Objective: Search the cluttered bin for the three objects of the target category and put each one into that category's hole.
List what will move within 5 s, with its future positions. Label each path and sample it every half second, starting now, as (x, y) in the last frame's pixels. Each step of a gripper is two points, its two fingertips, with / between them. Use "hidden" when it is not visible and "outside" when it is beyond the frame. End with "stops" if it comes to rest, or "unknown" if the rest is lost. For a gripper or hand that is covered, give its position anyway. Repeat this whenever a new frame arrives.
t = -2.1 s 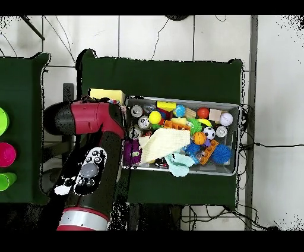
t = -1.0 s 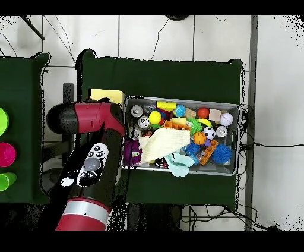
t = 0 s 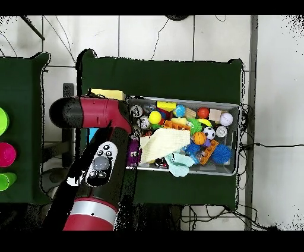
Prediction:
gripper: (110, 101)/(110, 101) (109, 102)/(109, 102) (107, 101)/(107, 101) (105, 97)/(105, 97) (100, 94)/(109, 99) (101, 94)/(110, 99) (101, 95)/(110, 100) (101, 98)/(110, 103) (101, 98)/(110, 104) (103, 106)/(112, 111) (103, 97)/(112, 103)

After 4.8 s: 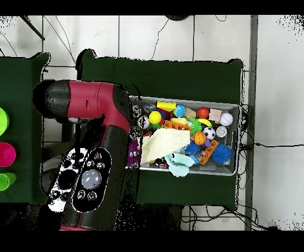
gripper: (102, 103)/(111, 108) (106, 89)/(115, 96) (110, 82)/(120, 88) (112, 83)/(121, 89) (113, 83)/(122, 89) (116, 84)/(125, 89) (119, 86)/(128, 92) (120, 87)/(128, 92) (121, 87)/(129, 93) (122, 87)/(130, 93) (123, 86)/(132, 91)

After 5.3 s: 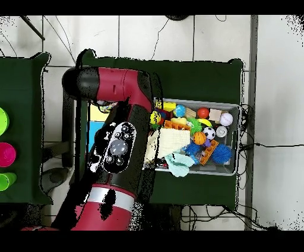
gripper: (122, 87)/(130, 92) (121, 84)/(128, 88) (122, 81)/(122, 81) (123, 84)/(123, 84) (121, 93)/(121, 93) (120, 100)/(120, 100) (113, 101)/(113, 101) (106, 100)/(106, 100) (107, 104)/(107, 104) (108, 106)/(108, 106) (106, 108)/(106, 108)

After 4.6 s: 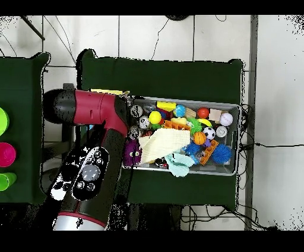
gripper: (108, 106)/(108, 106) (106, 108)/(106, 108) (106, 108)/(106, 108) (108, 107)/(108, 107) (112, 107)/(112, 107) (109, 107)/(109, 107) (109, 107)/(109, 107) (111, 106)/(111, 106) (111, 101)/(111, 101) (110, 98)/(110, 98) (111, 98)/(111, 98)

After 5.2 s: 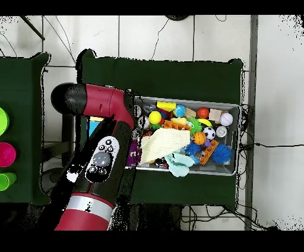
gripper: (111, 98)/(111, 98) (107, 103)/(107, 103) (103, 111)/(103, 111) (103, 111)/(103, 111) (103, 111)/(103, 111) (103, 111)/(103, 111) (104, 111)/(104, 111) (95, 120)/(95, 120) (92, 111)/(92, 111) (101, 97)/(101, 97) (104, 94)/(104, 94)

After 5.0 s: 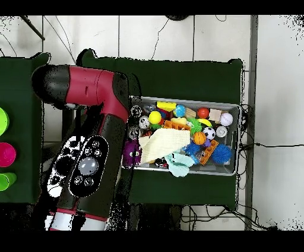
gripper: (104, 94)/(104, 94) (109, 86)/(109, 86) (124, 81)/(124, 81) (127, 81)/(127, 81) (125, 84)/(125, 84) (123, 88)/(123, 88) (120, 94)/(120, 94) (117, 94)/(117, 94) stops

